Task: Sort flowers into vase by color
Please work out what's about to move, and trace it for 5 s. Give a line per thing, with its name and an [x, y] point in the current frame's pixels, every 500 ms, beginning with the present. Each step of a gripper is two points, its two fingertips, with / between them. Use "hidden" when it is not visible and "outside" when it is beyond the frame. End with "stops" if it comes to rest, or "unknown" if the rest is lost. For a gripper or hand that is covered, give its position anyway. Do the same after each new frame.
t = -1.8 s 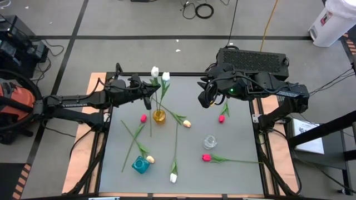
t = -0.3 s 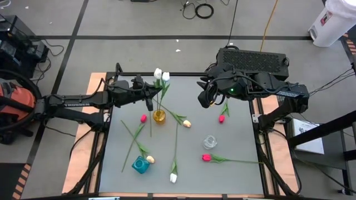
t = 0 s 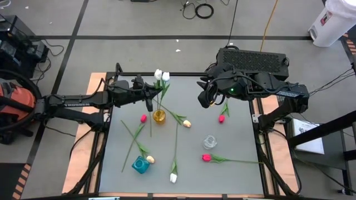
white tulip: [158, 85] [159, 88] [160, 97] [165, 98] stops
robot's left gripper: [162, 88]/[163, 89] [163, 90]/[164, 92] [163, 93]/[164, 98] [163, 93]/[165, 99] [152, 90]/[154, 96] [134, 86]/[137, 90] [122, 85]/[125, 89] [118, 84]/[121, 87] stops
robot's right gripper: [198, 82]/[200, 79] [198, 82]/[200, 79] [197, 82]/[200, 79] [197, 82]/[200, 79] [200, 83]/[202, 80] [220, 80]/[222, 76] [248, 73]/[250, 70] [252, 83]/[254, 81] [227, 103]/[229, 101] [223, 113]/[223, 110] [225, 109]/[224, 105]

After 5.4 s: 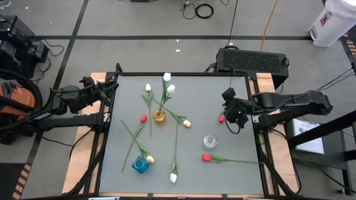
red tulip: [225, 107] [225, 107] [225, 107] [225, 107] [225, 107] [225, 107] [226, 107] [228, 106] [228, 104] [221, 102] [212, 99]
robot's right gripper: [224, 108]/[222, 105] [222, 117]/[220, 115] [226, 116]/[224, 114] [226, 116]/[225, 113] [225, 113]/[223, 111] [224, 113]/[223, 110] [226, 115]/[224, 112] [227, 114]/[227, 114] [225, 114]/[225, 114] [215, 108]/[215, 108] [204, 103]/[204, 103]

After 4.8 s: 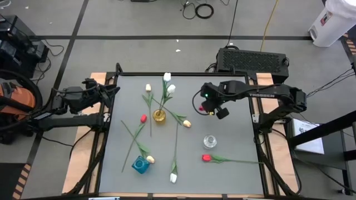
red tulip: [215, 100] [208, 96] [211, 94] [223, 93] [227, 95] [220, 105] [218, 110] [221, 112] [219, 118] [220, 119] [221, 121]
robot's right gripper: [208, 104]/[208, 104] [198, 99]/[198, 99] [213, 84]/[213, 84] [231, 82]/[231, 82] [222, 97]/[222, 97] [214, 109]/[214, 109] [218, 110]/[218, 110] [221, 113]/[221, 113] [219, 117]/[219, 117] [220, 120]/[220, 120] [221, 120]/[221, 120]

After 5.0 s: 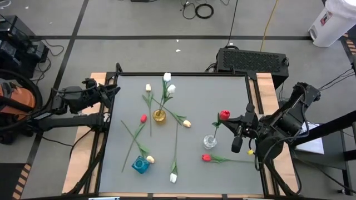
red tulip: [221, 121] [218, 123] [215, 127] [211, 130] [210, 131] [209, 130] [198, 130] stops
robot's right gripper: [221, 120]/[221, 120] [218, 123]/[218, 123] [215, 126]/[215, 126] [211, 130]/[211, 130] [210, 130]/[210, 130] [211, 130]/[212, 127] [215, 136]/[218, 130] [224, 150]/[226, 143] [227, 154]/[228, 147] [225, 159]/[226, 152] [223, 168]/[223, 161]

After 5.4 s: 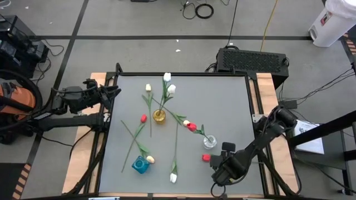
red tulip: [221, 159] [221, 159] [221, 159] [221, 159] [221, 159] [221, 159] [221, 160] [220, 162] [219, 162] [221, 153] [227, 134]
robot's right gripper: [223, 166]/[223, 159] [227, 165]/[227, 158] [233, 163]/[233, 156] [229, 164]/[229, 158] [227, 165]/[228, 159] [227, 164]/[228, 161] [228, 163]/[228, 162] [227, 164]/[227, 164] [221, 168]/[221, 168] [223, 164]/[223, 164] [232, 136]/[232, 136]

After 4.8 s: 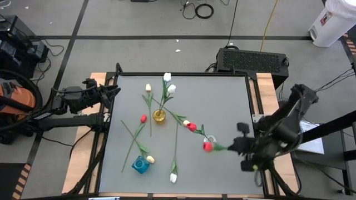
red tulip: [222, 148] [234, 114] [239, 98] [236, 100] [234, 102] [226, 105] [220, 107] [216, 108] [213, 110] [210, 114] [208, 116]
robot's right gripper: [228, 148]/[228, 148] [238, 117]/[238, 117] [240, 104]/[240, 104] [235, 107]/[235, 107] [232, 110]/[232, 110] [228, 112]/[228, 112] [218, 114]/[218, 114] [214, 115]/[214, 115] [211, 118]/[211, 118] [209, 121]/[209, 121] [208, 123]/[208, 123]

